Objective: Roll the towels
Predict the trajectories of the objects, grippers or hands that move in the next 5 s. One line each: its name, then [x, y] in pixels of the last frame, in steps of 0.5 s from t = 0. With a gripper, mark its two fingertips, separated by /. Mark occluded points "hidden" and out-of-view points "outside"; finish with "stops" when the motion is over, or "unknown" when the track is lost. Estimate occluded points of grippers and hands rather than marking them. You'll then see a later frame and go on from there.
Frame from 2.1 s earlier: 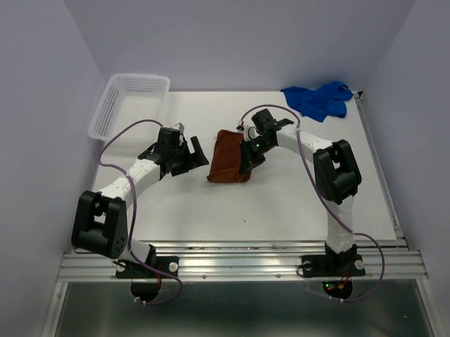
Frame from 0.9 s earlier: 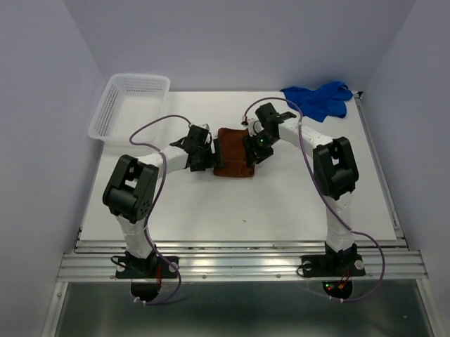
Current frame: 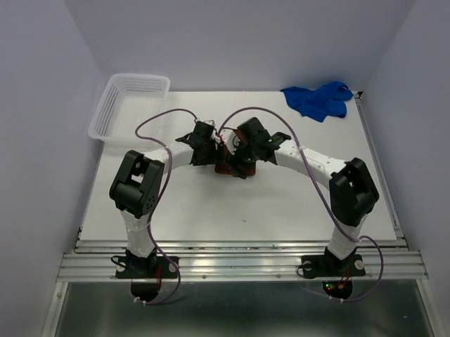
brown towel: [236, 152] [237, 151] [239, 151] [242, 153] [245, 153] [248, 151] [252, 150] [251, 148] [251, 147] [254, 149] [259, 155]
robot's left gripper: [207, 163]/[225, 161] [207, 160]/[225, 159] [204, 157]/[223, 153] [205, 154]/[224, 150] [212, 158]/[230, 153] [216, 162]/[233, 157] [217, 154]/[233, 149] [219, 152]/[236, 147] [219, 152]/[236, 147] [214, 157]/[233, 151] [221, 159]/[238, 152]
robot's right gripper: [235, 173]/[241, 160] [243, 179]/[248, 168] [244, 173]/[245, 172] [242, 167]/[243, 167] [239, 170]/[240, 171] [240, 169]/[241, 170] [240, 161]/[248, 162] [236, 165]/[247, 157] [239, 162]/[247, 156] [245, 159]/[247, 159] [247, 168]/[248, 168]

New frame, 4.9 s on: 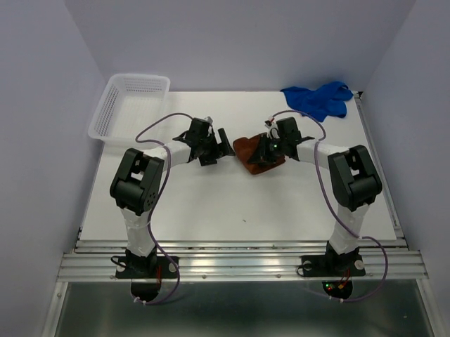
brown towel: [259, 154] [258, 159] [259, 161] [254, 164] [249, 168] [248, 167] [245, 169] [244, 171] [246, 171] [246, 170] [244, 167]
robot's left gripper: [218, 161]/[235, 154] [231, 159]/[246, 151] [244, 155]/[245, 155] [233, 158]/[236, 157] [230, 162]/[233, 161] [216, 167]/[235, 160] [207, 163]/[226, 153] [210, 158]/[227, 148] [224, 167]/[242, 161] [227, 164]/[237, 162] [226, 162]/[234, 160]
robot's right gripper: [248, 162]/[249, 163] [248, 169]/[249, 170] [250, 172]/[254, 174] [236, 172]/[250, 162] [234, 185]/[246, 171] [241, 179]/[242, 178] [240, 178]/[241, 178] [243, 181]/[244, 181] [244, 179]/[246, 180] [244, 178]/[252, 177] [235, 178]/[247, 167]

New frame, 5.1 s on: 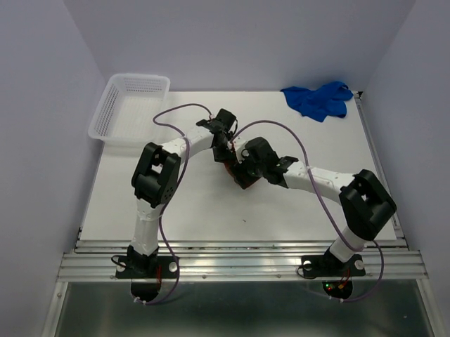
brown towel: [243, 167] [241, 165] [245, 161] [247, 159] [248, 159] [250, 158] [243, 144] [210, 107] [154, 52] [148, 78] [145, 94]
robot's left gripper: [226, 162]/[234, 160] [221, 163]/[238, 158] [213, 152]/[231, 143] [224, 150]/[242, 142] [234, 162]/[250, 155] [240, 160]/[254, 155] [248, 154]/[250, 153] [205, 102]/[208, 101] [150, 53]/[153, 51] [143, 87]/[146, 84] [141, 98]/[147, 93]
robot's right gripper: [235, 180]/[246, 168] [245, 174]/[245, 173] [246, 168]/[248, 168] [253, 164]/[254, 165] [253, 164]/[254, 165] [256, 165]/[257, 165] [255, 159]/[262, 167] [264, 133]/[277, 135] [267, 135]/[282, 139] [269, 136]/[285, 141] [270, 138]/[286, 143]

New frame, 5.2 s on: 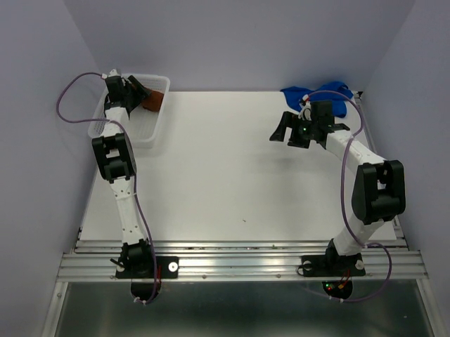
blue towel: [319, 100] [319, 100] [319, 100] [313, 101] [304, 101] [231, 126] [229, 168] stops
robot's left gripper: [139, 101]/[149, 92] [131, 92]/[144, 79] [133, 69]/[151, 55] [168, 124]/[187, 114] [165, 134]/[184, 122] [166, 142]/[185, 130] [167, 173]/[186, 161] [171, 152]/[190, 141] [226, 115]/[246, 121] [260, 139]/[275, 152] [258, 143]/[265, 148]
robot's right gripper: [270, 138]/[287, 143] [273, 127]/[290, 133] [309, 94]/[328, 102] [304, 106]/[322, 109] [300, 97]/[300, 97] [275, 119]/[289, 114] [292, 156]/[314, 157] [268, 169]/[289, 168] [272, 175]/[293, 177] [294, 164]/[317, 171] [295, 165]/[318, 172]

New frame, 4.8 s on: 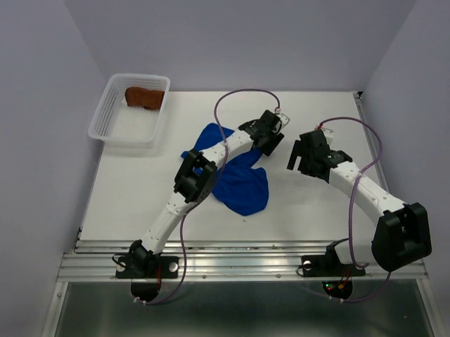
blue towel: [229, 168] [228, 169] [227, 176] [226, 171] [225, 169] [225, 169] [237, 145] [252, 125] [262, 132] [270, 149] [278, 157]
robot's left gripper: [258, 142]/[269, 151] [260, 143]/[260, 143] [231, 137]/[231, 137] [225, 126]/[225, 126] [224, 126]/[224, 126] [222, 125]/[222, 125] [204, 109]/[204, 109] [152, 74]/[152, 74] [139, 102]/[139, 102] [165, 114]/[165, 114] [185, 116]/[203, 105]
robot's right gripper: [295, 165]/[318, 172] [295, 166]/[318, 172] [265, 163]/[285, 167] [252, 158]/[268, 161] [254, 158]/[263, 159] [257, 161]/[257, 161] [287, 123]/[287, 123] [345, 102]/[345, 102] [396, 105]/[396, 105] [385, 115]/[385, 115] [345, 113]/[368, 117]

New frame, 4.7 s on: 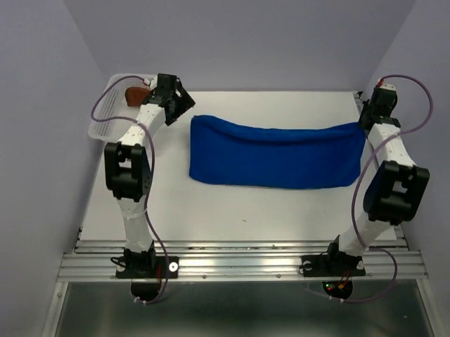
blue towel: [276, 154] [280, 158] [282, 161] [275, 165] [269, 172] stops
robot's left gripper: [175, 119]/[190, 106] [195, 117]/[214, 107] [209, 160]/[228, 154] [188, 178]/[207, 170] [179, 145]/[199, 135] [182, 139]/[197, 131] [181, 146]/[193, 140] [188, 144]/[188, 144] [187, 139]/[187, 139] stops
robot's right gripper: [367, 123]/[371, 124] [341, 112]/[362, 119] [318, 145]/[336, 156] [294, 163]/[312, 172] [307, 137]/[327, 148] [316, 131]/[336, 142] [320, 133]/[340, 143] [329, 135]/[349, 146] [338, 127]/[357, 137] [338, 134]/[351, 139] [338, 138]/[346, 141]

